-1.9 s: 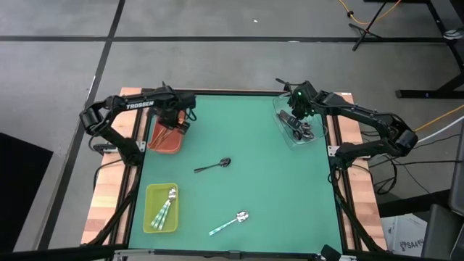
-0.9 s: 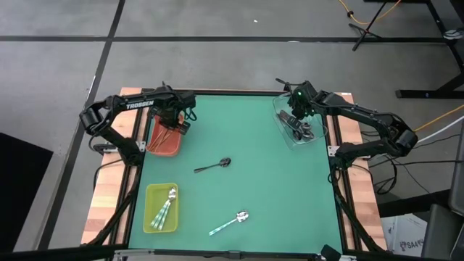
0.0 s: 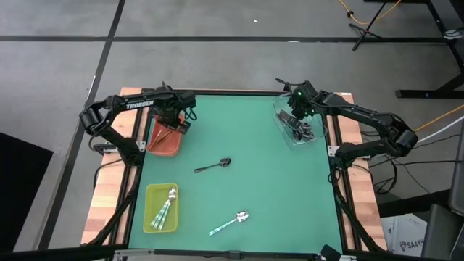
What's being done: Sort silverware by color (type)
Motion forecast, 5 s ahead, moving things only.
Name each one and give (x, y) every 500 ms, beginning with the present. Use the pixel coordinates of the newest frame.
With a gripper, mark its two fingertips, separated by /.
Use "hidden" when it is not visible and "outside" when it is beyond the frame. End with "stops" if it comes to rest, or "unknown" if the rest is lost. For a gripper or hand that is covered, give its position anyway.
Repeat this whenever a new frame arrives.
robot's left gripper: (168, 128)/(171, 129) (170, 127)/(173, 128) (171, 126)/(174, 127) (187, 131)/(190, 133) (219, 154)/(221, 156) (233, 193)/(234, 196) (238, 217)/(239, 221) (233, 226)/(234, 230) (228, 222)/(229, 226) stops

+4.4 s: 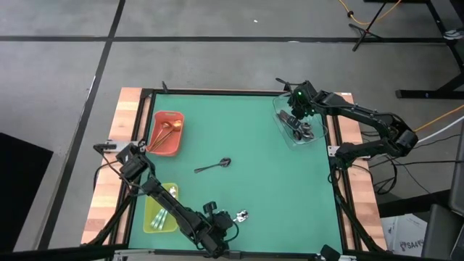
spoon with green checkered handle: (230, 223) (230, 223) (230, 224) (230, 224) (232, 224) (228, 217) (216, 218) (203, 219) hidden hidden hidden
robot's left gripper: (226, 222)/(227, 226) (226, 224)/(228, 228) (227, 224)/(228, 226) (228, 224)/(228, 225) (229, 224)/(229, 225) (224, 218)/(224, 218) (208, 215)/(208, 216) (201, 224)/(201, 224) (189, 218)/(189, 218) (158, 214)/(158, 215) (159, 207)/(159, 208)

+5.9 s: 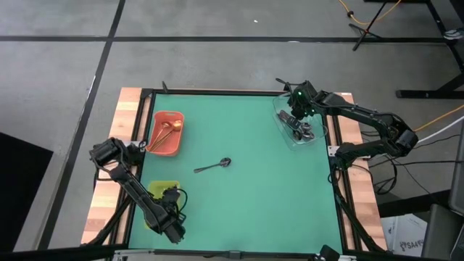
robot's left gripper: (163, 207)/(164, 207) (163, 207)/(164, 207) (162, 207)/(164, 208) (159, 207)/(164, 210) (161, 211)/(165, 214) (170, 217)/(175, 221) (194, 198)/(197, 202) (207, 175)/(210, 180) (206, 175)/(209, 180) (201, 187)/(203, 192) (198, 190)/(201, 195)
robot's right gripper: (292, 112)/(293, 110) (292, 112)/(293, 110) (292, 112)/(293, 110) (292, 112)/(293, 110) (292, 112)/(293, 110) (290, 99)/(292, 97) (268, 101)/(268, 99) (245, 129)/(245, 126) (229, 147)/(229, 144) (221, 153)/(220, 150) (211, 164)/(210, 161)

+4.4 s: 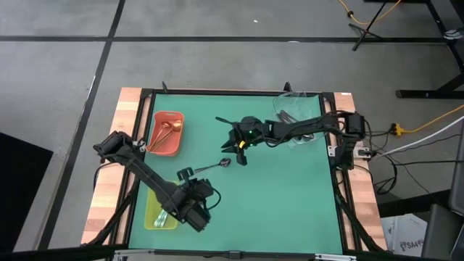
dark metal spoon: (214, 165) (214, 165) (214, 165) (214, 165) (213, 165) (213, 165) (213, 165) (212, 163) (215, 157) (220, 149) (235, 134)
robot's left gripper: (201, 185)/(204, 190) (198, 189)/(201, 195) (198, 190)/(201, 195) (199, 190)/(201, 195) (199, 190)/(202, 196) (201, 188)/(204, 193) (204, 184)/(206, 189) (204, 173)/(206, 178) (200, 160)/(203, 166) (187, 136)/(190, 142) (175, 115)/(178, 121)
robot's right gripper: (223, 151)/(222, 148) (211, 163)/(211, 160) (212, 165)/(212, 162) (215, 167)/(214, 164) (215, 167)/(215, 164) (216, 166)/(216, 165) (215, 166)/(215, 166) (214, 164)/(214, 164) (214, 159)/(214, 159) (224, 150)/(224, 150) (237, 139)/(237, 139)

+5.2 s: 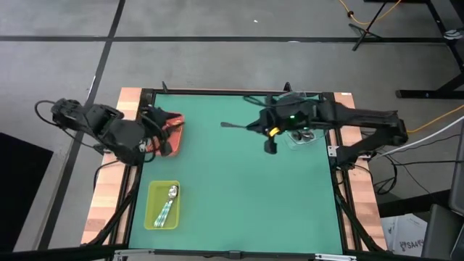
dark metal spoon: (242, 127) (266, 110) (281, 102) (290, 97) (298, 95) (298, 99) (298, 104) (297, 111) (296, 118) (295, 122) (294, 124)
robot's left gripper: (181, 114)/(183, 120) (197, 129)/(198, 135) (186, 134)/(187, 139) (183, 137)/(183, 142) stops
robot's right gripper: (247, 129)/(247, 129) (271, 113)/(271, 113) (285, 105)/(285, 105) (295, 100)/(295, 100) (304, 98)/(304, 98) (308, 101)/(308, 101) (303, 106)/(303, 106) (300, 107)/(300, 107) (299, 119)/(299, 119) (300, 127)/(300, 127) (300, 127)/(300, 127)

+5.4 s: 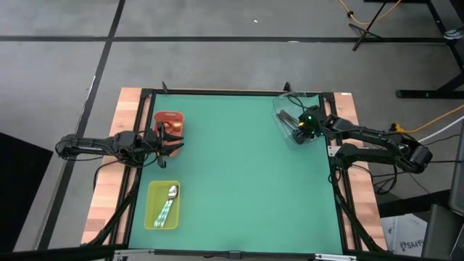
robot's right gripper: (300, 127)/(300, 127) (299, 128)/(301, 126) (299, 128)/(301, 126) (299, 127)/(299, 127) (290, 112)/(290, 112) (274, 114)/(274, 114) (263, 136)/(263, 136) (262, 146)/(262, 146) (262, 146)/(262, 146) (267, 143)/(267, 143) (275, 146)/(275, 146)

